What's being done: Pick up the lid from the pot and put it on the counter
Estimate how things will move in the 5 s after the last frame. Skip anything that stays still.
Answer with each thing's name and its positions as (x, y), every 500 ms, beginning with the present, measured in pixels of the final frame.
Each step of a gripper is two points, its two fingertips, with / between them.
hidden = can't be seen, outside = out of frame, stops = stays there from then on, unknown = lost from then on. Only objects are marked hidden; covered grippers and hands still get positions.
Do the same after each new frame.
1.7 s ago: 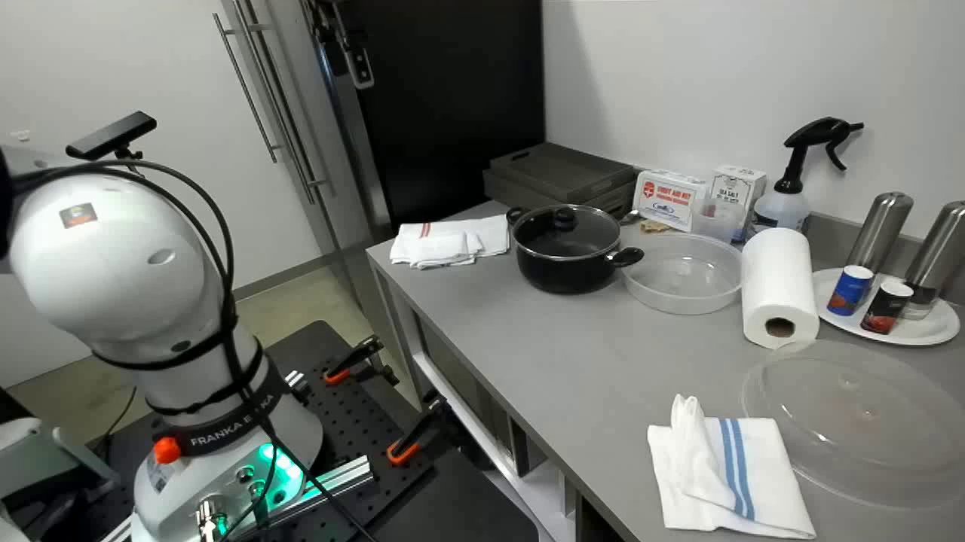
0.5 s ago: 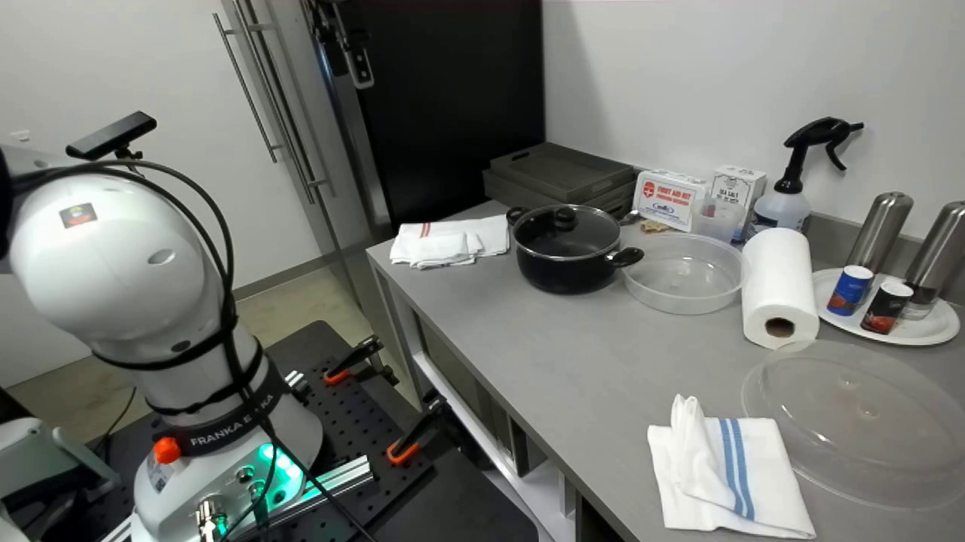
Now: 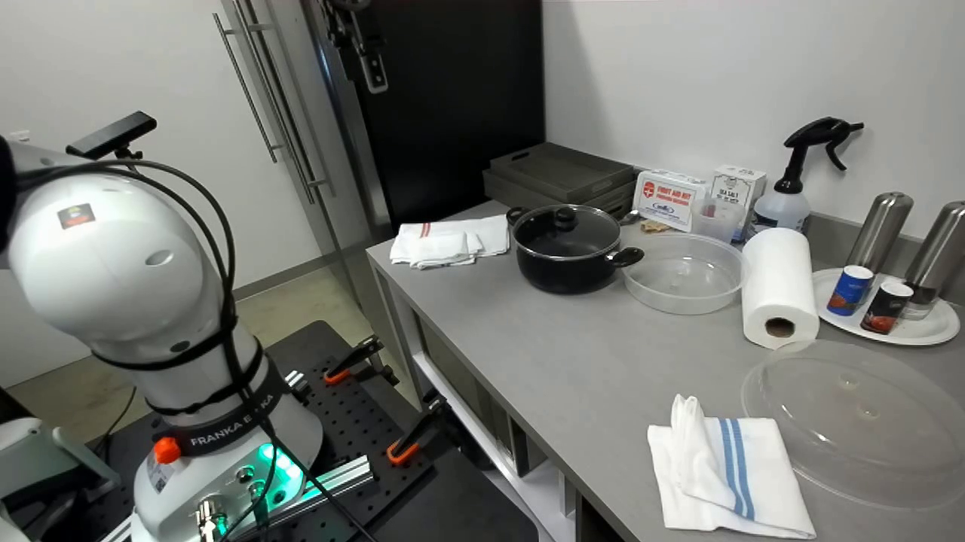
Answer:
gripper: (383, 89)/(361, 79) (437, 97)/(412, 86) (492, 104)/(465, 94) (535, 129)/(508, 117) (560, 150)/(533, 138) (561, 170)/(534, 158) (566, 187)/(539, 176) (565, 193)/(539, 182) (579, 204)/(552, 194) (585, 215)/(559, 204) (586, 220)/(560, 209)

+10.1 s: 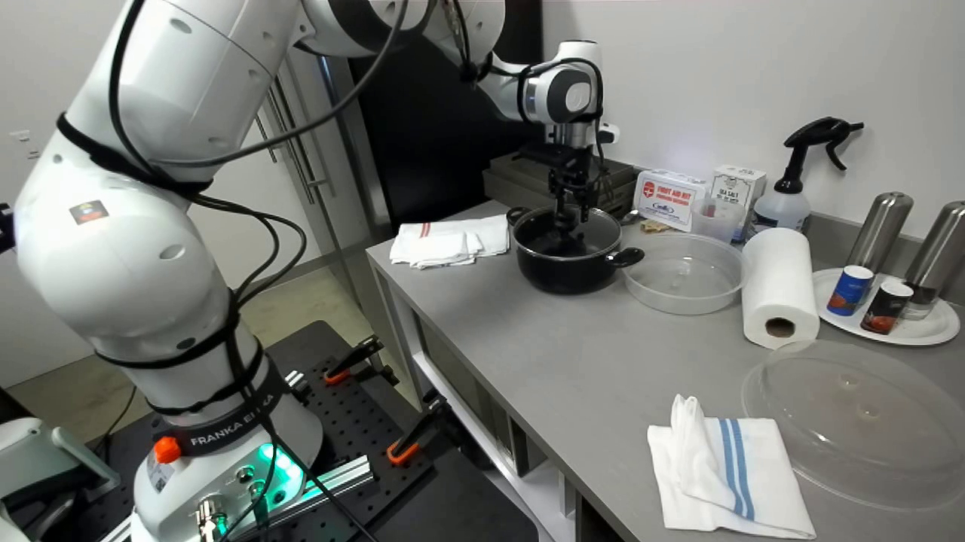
glass pot lid with black knob: (567, 232) (568, 230) (568, 230) (561, 214) (561, 200) (571, 203) (584, 212) (598, 233) (608, 259) (615, 286) (623, 313)
gripper: (583, 223)/(562, 214) (577, 220)/(564, 214) (577, 220)/(563, 214) (571, 201)/(557, 196) (570, 185)/(556, 179) (582, 186)/(567, 180) (596, 194)/(581, 186) (612, 217)/(597, 205) (623, 243)/(609, 228) (627, 268)/(614, 251) (633, 303)/(622, 285)

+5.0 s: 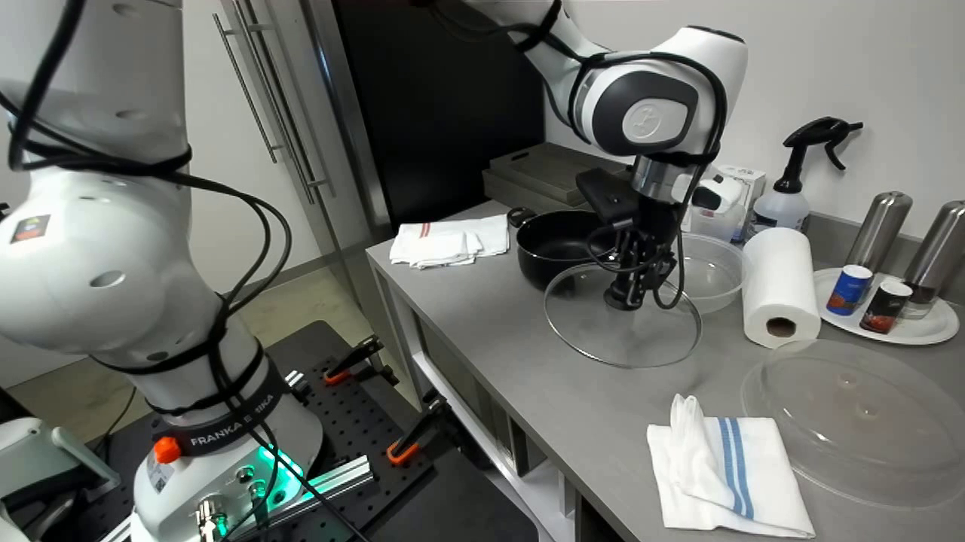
glass pot lid with black knob: (623, 313) (630, 334) (633, 340) (628, 337) (629, 348) (634, 350) (640, 350) (645, 352) (640, 359) (627, 363) (620, 364)
gripper: (633, 303)/(622, 285) (640, 327)/(630, 309) (643, 333)/(633, 316) (634, 329)/(626, 312) (636, 342)/(628, 324) (646, 341)/(639, 323) (650, 341)/(642, 323) (651, 344)/(644, 326) (646, 352)/(640, 333) (630, 356)/(624, 336) (625, 356)/(619, 337)

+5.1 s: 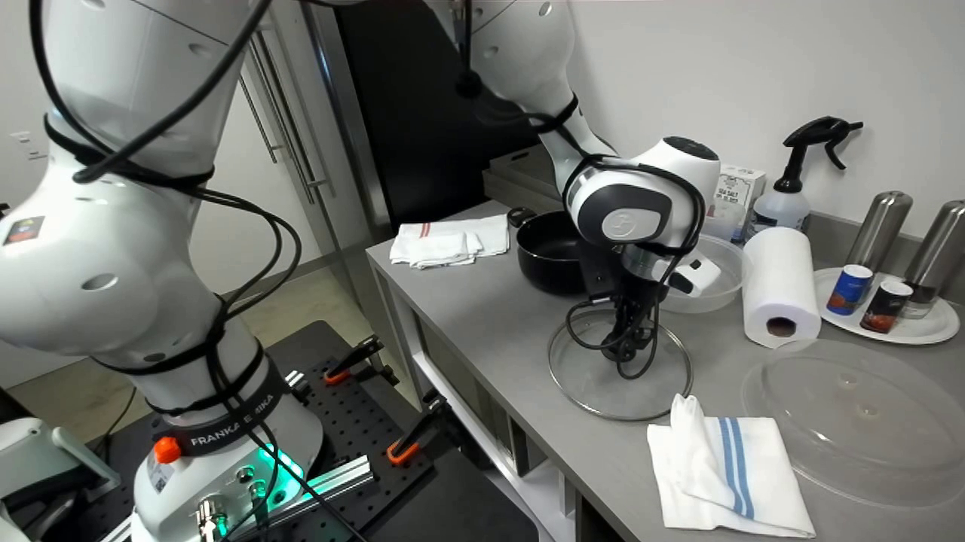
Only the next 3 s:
gripper: (624, 356)/(618, 337) (623, 356)/(617, 337) (624, 354)/(617, 333) (634, 347)/(621, 311) (636, 340)/(623, 305) (635, 306)/(616, 271) (609, 251)/(581, 218)

